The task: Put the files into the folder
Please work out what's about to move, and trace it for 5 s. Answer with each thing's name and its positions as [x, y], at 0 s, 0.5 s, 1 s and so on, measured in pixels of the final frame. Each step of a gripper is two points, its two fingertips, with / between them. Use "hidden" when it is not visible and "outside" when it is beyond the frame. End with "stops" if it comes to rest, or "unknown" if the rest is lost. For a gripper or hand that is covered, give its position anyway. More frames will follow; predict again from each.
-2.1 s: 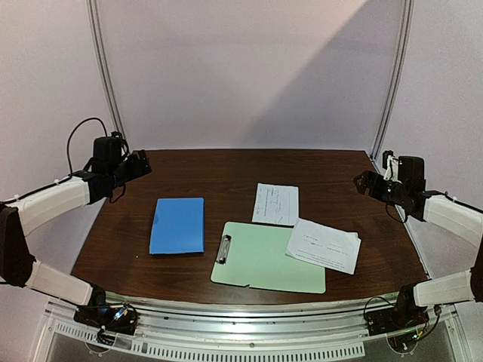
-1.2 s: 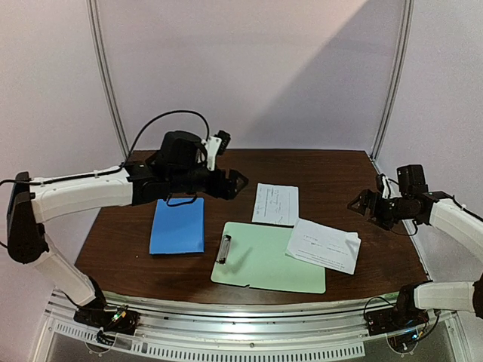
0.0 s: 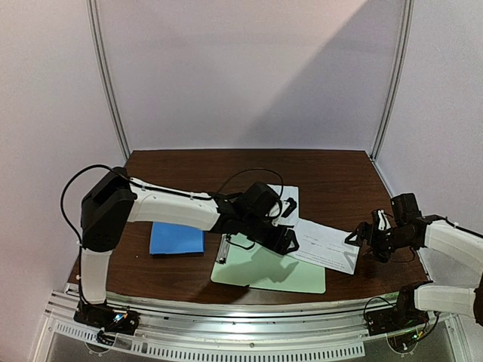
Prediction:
white printed paper stack: [323, 246] [323, 246] [323, 246] [324, 244] [322, 240] [319, 231] [319, 221] [321, 219] [321, 219] [322, 226] [321, 232]
robot's left gripper: [282, 242]/[298, 249] [280, 255]/[293, 257] [286, 254]/[294, 254] [289, 252]/[293, 252] [291, 250]/[291, 250] [289, 227]/[289, 227] [293, 213]/[293, 213] [299, 203]/[299, 203] [299, 207]/[299, 207] [295, 217]/[295, 217] [289, 234]/[289, 234]
robot's right gripper: [346, 241]/[364, 254] [345, 241]/[360, 252] [345, 241]/[360, 252] [344, 242]/[358, 252] [343, 242]/[357, 252] [343, 242]/[361, 256] [337, 245]/[346, 265] [334, 239]/[338, 260] [332, 234]/[335, 253] [337, 233]/[340, 247] [338, 231]/[341, 242]

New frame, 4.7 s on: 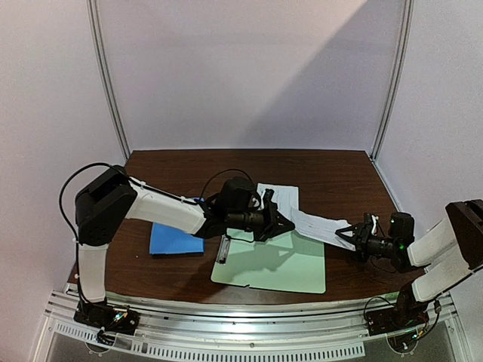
white printed paper stack: [322, 229] [320, 235] [318, 240] [320, 239] [322, 234] [323, 234] [324, 235] [324, 236] [324, 237] [323, 238] [307, 246]
robot's left gripper: [293, 226]/[293, 226] [287, 234]/[287, 234] [279, 240]/[285, 237] [241, 217]/[265, 218] [213, 228]/[231, 234] [214, 240]/[226, 244] [215, 240]/[230, 246] [218, 241]/[231, 245] [221, 248]/[230, 250] [224, 248]/[229, 249] [225, 248]/[231, 249]
robot's right gripper: [337, 232]/[340, 245] [338, 234]/[341, 242] [339, 242]/[339, 242] [342, 243]/[342, 243] [345, 233]/[345, 234] [346, 234]/[346, 234] [346, 235]/[346, 235] [346, 236]/[346, 236] [346, 237]/[346, 237] [346, 238]/[346, 238] [332, 243]/[332, 243]

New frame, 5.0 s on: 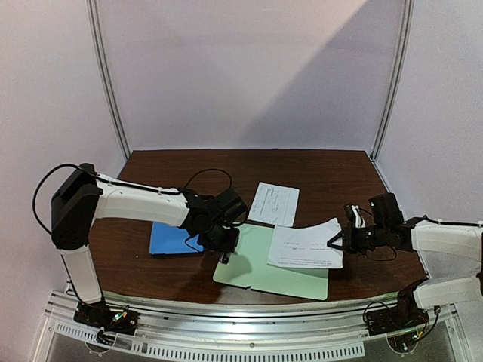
white printed paper stack: [305, 247] [282, 249] [268, 249] [272, 251] [270, 253] [275, 252] [279, 252] [277, 253] [276, 255] [268, 255] [263, 253]
robot's left gripper: [226, 247]/[231, 249] [231, 247]/[236, 247] [231, 246]/[236, 247] [230, 247]/[234, 247] [233, 250]/[234, 250] [227, 250]/[233, 249] [220, 244]/[236, 246] [215, 247]/[227, 249] [221, 246]/[226, 247] stops
robot's right gripper: [328, 244]/[328, 244] [298, 248]/[298, 248] [291, 251]/[292, 251] [296, 251]/[296, 251] [296, 253]/[296, 253] [297, 252]/[298, 252] [302, 249]/[302, 249] [301, 251]/[301, 251] [300, 252]/[300, 252] [292, 249]/[292, 249] [287, 251]/[287, 251]

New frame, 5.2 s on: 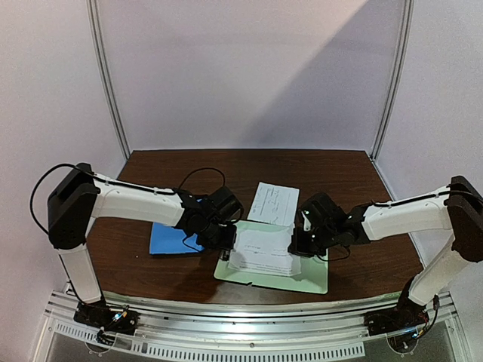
white printed paper stack: [264, 251] [266, 251] [265, 248] [263, 245] [265, 241] [263, 244] [263, 250] [264, 248] [276, 234] [291, 240] [295, 242]
light green clipboard folder: [273, 256] [275, 256] [276, 255] [277, 253] [277, 249] [271, 252] [268, 251] [263, 251] stops
robot's left gripper: [225, 245]/[231, 246] [226, 246]/[231, 246] [226, 246]/[231, 246] [225, 245]/[230, 245] [225, 244]/[229, 243] [226, 245]/[226, 245] [222, 245]/[230, 245] [215, 236]/[240, 239] [228, 225]/[246, 226] [240, 237]/[250, 235] [248, 236]/[256, 234]
robot's right gripper: [289, 250]/[289, 250] [293, 252]/[294, 252] [284, 243]/[284, 243] [283, 239]/[284, 239] [292, 237]/[292, 237] [286, 236]/[287, 236] [292, 248]/[297, 247] [298, 244]/[298, 244] [310, 231]/[310, 231] [322, 247]/[322, 247] [326, 254]/[326, 254]

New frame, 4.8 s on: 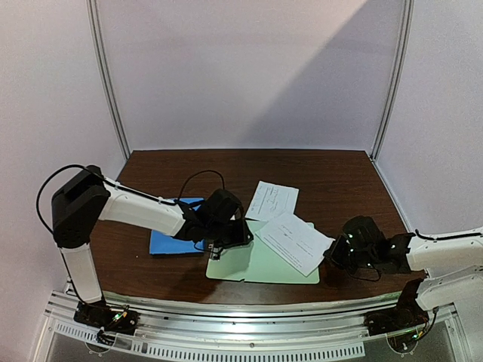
white printed paper stack: [294, 242] [296, 242] [296, 241] [296, 240] [289, 229] [284, 221] [284, 222] [284, 222] [282, 220] [280, 220] [282, 223]
robot's left gripper: [243, 239]/[252, 237] [254, 234]/[261, 232] [261, 231]/[261, 231] [262, 229]/[262, 229] [263, 199]/[263, 199] [261, 192]/[261, 192] [262, 192]/[262, 192] [262, 193]/[262, 193] [261, 192]/[261, 192] [258, 187]/[258, 187] [244, 187]/[259, 195]
robot's right gripper: [325, 253]/[325, 253] [325, 254]/[326, 254] [326, 255]/[326, 255] [323, 251]/[331, 256] [312, 237]/[337, 236] [312, 223]/[329, 213] [304, 212]/[307, 205] [296, 217]/[296, 211] [291, 217]/[290, 214] [292, 221]/[292, 220] [294, 222]/[294, 222]

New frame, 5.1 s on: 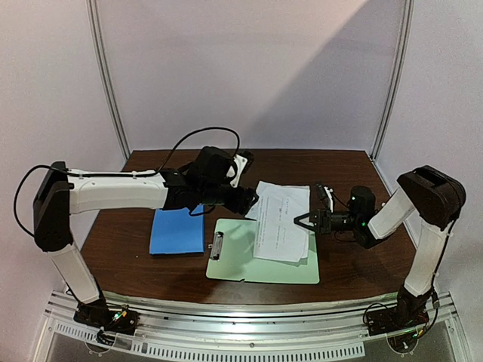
white printed paper stack: [283, 224] [291, 234] [303, 238] [305, 241] [306, 242] [306, 244] [289, 249] [251, 244] [245, 247] stops
robot's left gripper: [237, 188]/[257, 198] [215, 216]/[232, 222] [210, 234]/[222, 239] [204, 239]/[222, 244] [206, 246]/[220, 249] [214, 246]/[220, 247] [215, 246]/[219, 246] [215, 246]/[220, 246] stops
robot's right gripper: [295, 221]/[295, 221] [301, 231]/[301, 231] [315, 232]/[315, 232] [317, 238]/[317, 238] [317, 240]/[318, 240] [318, 242]/[318, 242] [302, 246]/[302, 246] [264, 240]/[264, 240] [259, 247]/[260, 247] [258, 248]/[259, 248] [256, 248]/[256, 248]

